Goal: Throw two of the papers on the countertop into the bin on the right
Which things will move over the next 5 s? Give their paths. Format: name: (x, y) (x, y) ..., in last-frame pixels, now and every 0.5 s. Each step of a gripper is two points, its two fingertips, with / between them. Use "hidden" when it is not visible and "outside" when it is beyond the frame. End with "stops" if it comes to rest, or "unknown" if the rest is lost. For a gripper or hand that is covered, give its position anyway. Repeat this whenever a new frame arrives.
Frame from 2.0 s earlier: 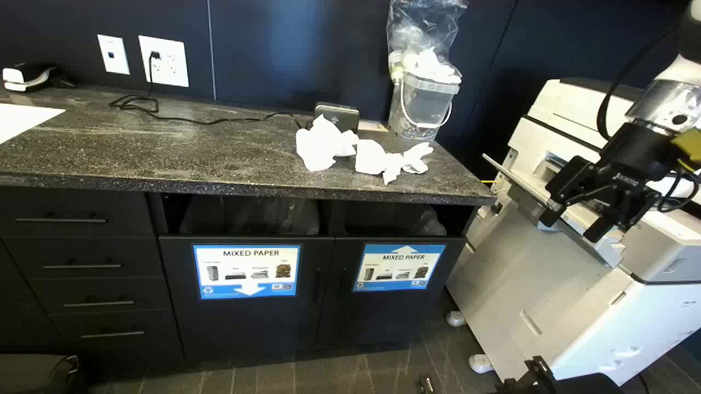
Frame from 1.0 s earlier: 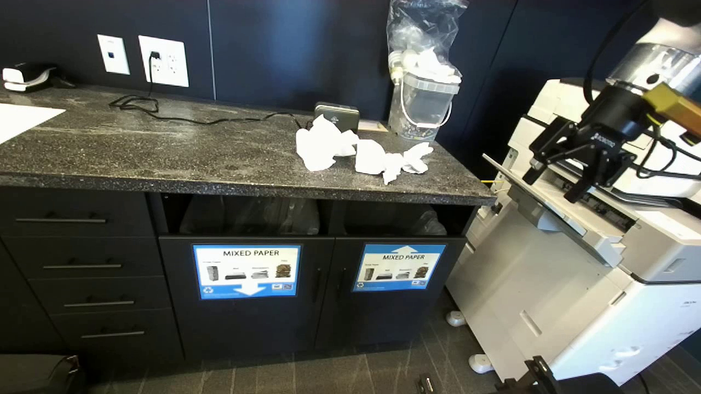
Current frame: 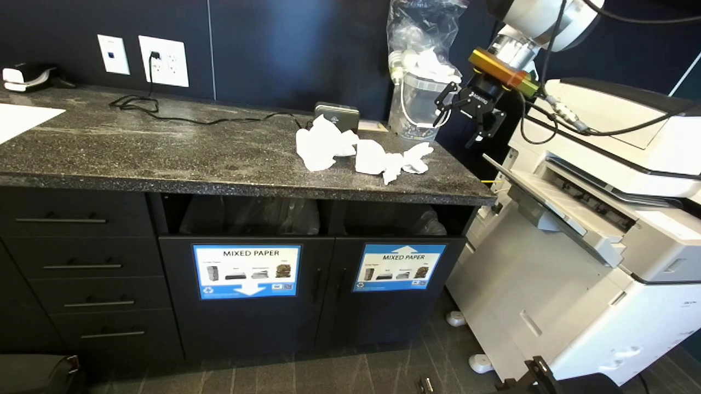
small crumpled white paper: (416, 159) (416, 159) (416, 159) (416, 159) (416, 159) (415, 159) (422, 161) (432, 164) (442, 166) (439, 173) (432, 183)
gripper: (467, 147)/(436, 128) (451, 141)/(427, 125) (439, 150)/(417, 137) (434, 156)/(412, 144) (431, 159)/(409, 147) (425, 162)/(410, 154) (419, 162)/(415, 160) (427, 166)/(424, 165) (448, 163)/(444, 162) (455, 165)/(451, 164) (451, 174)/(448, 174)

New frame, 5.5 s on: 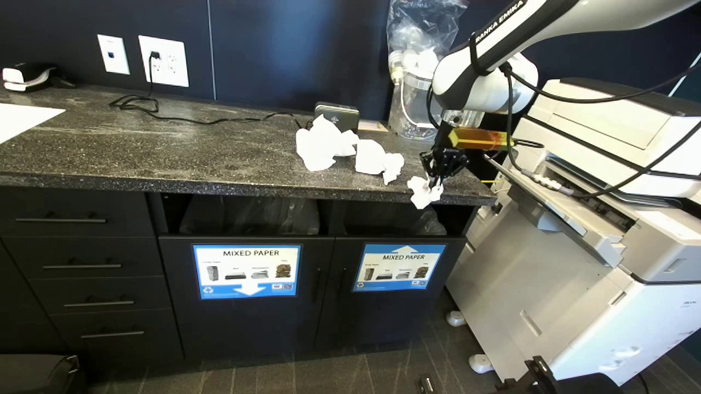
small crumpled white paper: (425, 192) (424, 219) (421, 236) (417, 254) (409, 266) (410, 263) (414, 251) (418, 240) (416, 229) (413, 219) (407, 218)
gripper: (436, 187)/(433, 187) (438, 216)/(434, 216) (435, 232)/(431, 233) (432, 250)/(428, 251) (417, 270)/(413, 270) (420, 264)/(417, 265) (419, 252)/(416, 253) (429, 244)/(425, 245) (427, 226)/(425, 227) (421, 220)/(419, 221) (413, 220)/(411, 221)

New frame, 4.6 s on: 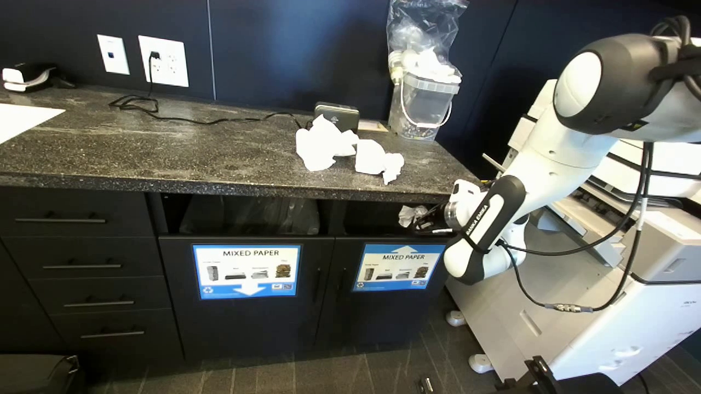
small crumpled white paper: (413, 217) (406, 218) (400, 220) (399, 219) hidden hidden hidden hidden hidden hidden hidden
gripper: (419, 219)/(417, 220) (411, 220)/(409, 222) (406, 223)/(404, 224) (404, 223)/(401, 224) (408, 220)/(393, 225) (409, 225)/(387, 226) (411, 217)/(390, 213) (416, 226)/(393, 221) (419, 230)/(393, 227) (421, 232)/(393, 232) (434, 231)/(404, 231)

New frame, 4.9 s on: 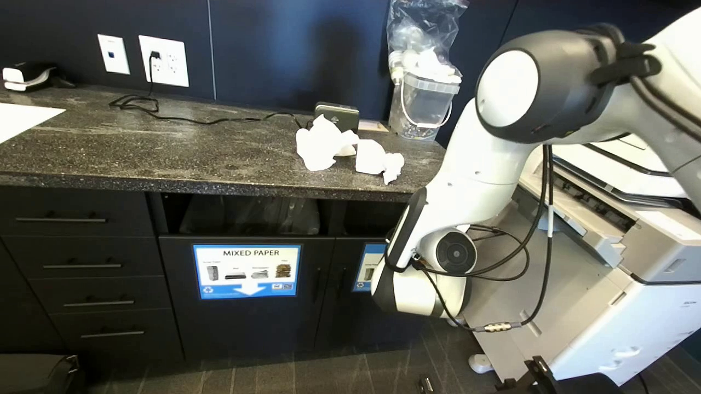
gripper: (430, 232)/(400, 232) (447, 229)/(414, 230) (455, 244)/(422, 246) (476, 214)/(450, 227) (451, 148)/(436, 167) (414, 81)/(409, 101) (414, 83)/(414, 101) (401, 112)/(403, 126) (388, 123)/(389, 133) (378, 138)/(377, 147) (379, 147)/(375, 158)

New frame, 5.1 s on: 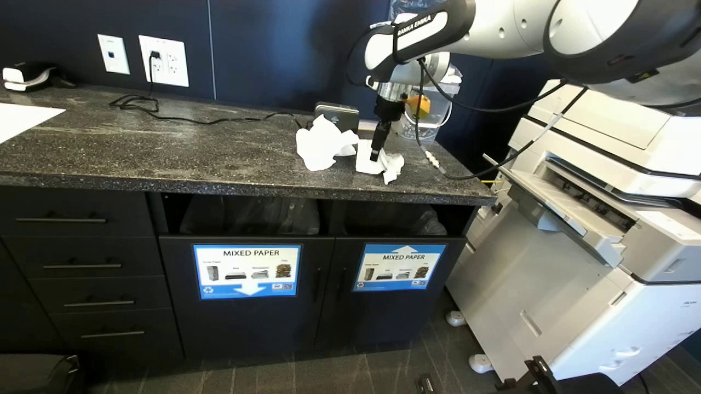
medium crumpled white paper: (378, 161) (379, 161) (381, 160) (384, 158) (388, 159) (396, 169) (390, 187) (387, 232) (398, 263) (404, 257) (399, 250)
gripper: (380, 149)/(375, 160) (382, 153)/(376, 164) (382, 156)/(377, 166) (380, 162)/(378, 165) (383, 164)/(382, 166) (391, 176)/(389, 177) (383, 191)/(381, 192) (375, 234)/(373, 235) (383, 264)/(380, 265) (398, 249)/(395, 250) (387, 246)/(384, 246)

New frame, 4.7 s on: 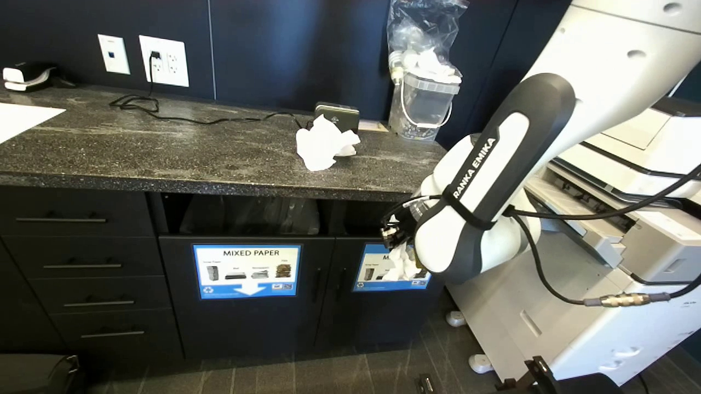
medium crumpled white paper: (402, 254) (396, 247) hidden hidden hidden hidden hidden hidden hidden hidden (392, 227)
gripper: (391, 247)/(389, 248) (384, 248)/(381, 248) (385, 247)/(383, 247) (384, 239)/(381, 239) (386, 239)/(383, 239) (391, 234)/(388, 234) (393, 228)/(390, 228) (402, 213)/(399, 213) (397, 202)/(395, 203) (394, 203)/(392, 203) (395, 201)/(387, 203)

